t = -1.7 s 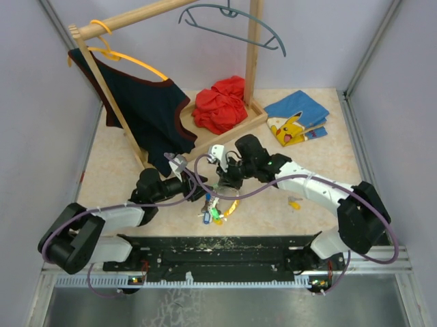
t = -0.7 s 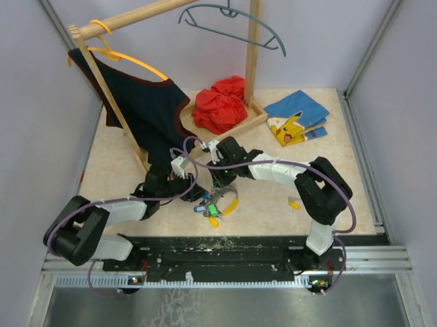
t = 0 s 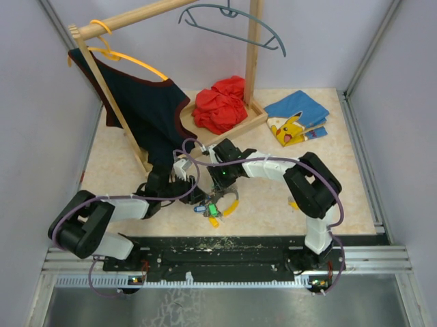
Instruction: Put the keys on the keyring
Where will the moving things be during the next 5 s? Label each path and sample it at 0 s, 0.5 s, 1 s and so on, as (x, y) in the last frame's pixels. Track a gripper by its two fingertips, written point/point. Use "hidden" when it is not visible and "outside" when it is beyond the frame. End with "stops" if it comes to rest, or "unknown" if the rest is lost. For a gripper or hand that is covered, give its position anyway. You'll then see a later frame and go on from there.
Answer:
large keyring with tagged keys: (219, 204) (220, 198) (221, 193) (221, 191) (220, 191) stops
green-tagged key: (214, 189) hidden hidden hidden (218, 200) stops
robot's left gripper: (202, 193)/(208, 195) (203, 191)/(208, 193) (200, 174)/(206, 178) (200, 169)/(205, 178) (208, 175)/(211, 186) (213, 175)/(216, 183) (215, 177)/(217, 185) (214, 175)/(217, 183) (213, 175)/(215, 182) (211, 176)/(214, 182) (214, 178)/(216, 184)
robot's right gripper: (216, 190)/(219, 188) (217, 189)/(217, 189) (218, 176)/(218, 175) (222, 182)/(222, 181) (219, 181)/(219, 181) (218, 182)/(218, 181) stops

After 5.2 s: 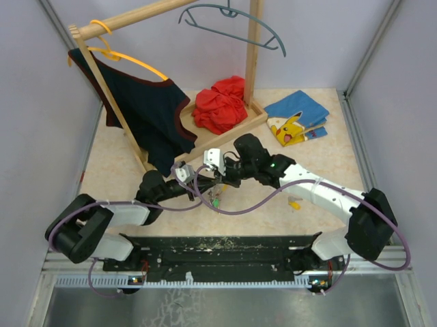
large keyring with tagged keys: (217, 192) (217, 192) (218, 193) (220, 193) (228, 193) (221, 189) (223, 191) (221, 185) (221, 187) (219, 189) (215, 187)
robot's left gripper: (216, 181)/(217, 182) (216, 180)/(216, 180) (214, 180)/(214, 180) (217, 185)/(217, 185) (221, 183)/(221, 183) (216, 180)/(216, 180) (214, 178)/(214, 178) (215, 173)/(215, 173) stops
robot's right gripper: (214, 182)/(214, 181) (215, 178)/(215, 178) (217, 177)/(217, 176) (215, 176)/(216, 175) (211, 175)/(211, 174) (216, 176)/(216, 175) (220, 181)/(222, 178) (226, 179)/(229, 173) (218, 183)/(220, 175) (218, 184)/(219, 177) (216, 185)/(217, 179)

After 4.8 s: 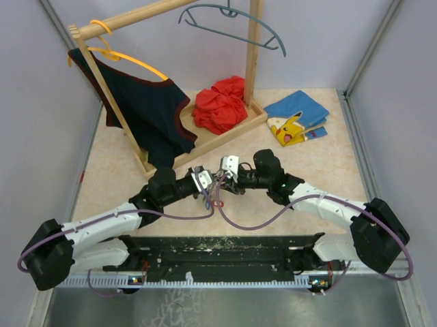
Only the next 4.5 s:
large keyring with tagged keys: (215, 188) (216, 184) (217, 179) (218, 179) (221, 180) (226, 179) (226, 184) (221, 185) stops
green-tagged key: hidden hidden hidden (217, 196) (220, 197) (224, 193) (221, 193) (200, 192) stops
robot's left gripper: (217, 176)/(217, 176) (218, 174)/(218, 174) (215, 172)/(215, 172) (212, 177)/(212, 177) (213, 178)/(213, 178) (224, 175)/(224, 175) (208, 169)/(215, 174) (172, 164)/(192, 169) (137, 165)/(159, 168) (136, 168)/(158, 172)
robot's right gripper: (216, 186)/(217, 181) (216, 180)/(217, 178) (216, 177)/(217, 176) (217, 174)/(217, 173) (225, 177)/(233, 166) (256, 173)/(275, 167) (271, 175)/(293, 172) (286, 171)/(310, 171) (297, 171)/(322, 171) (297, 172)/(322, 172)

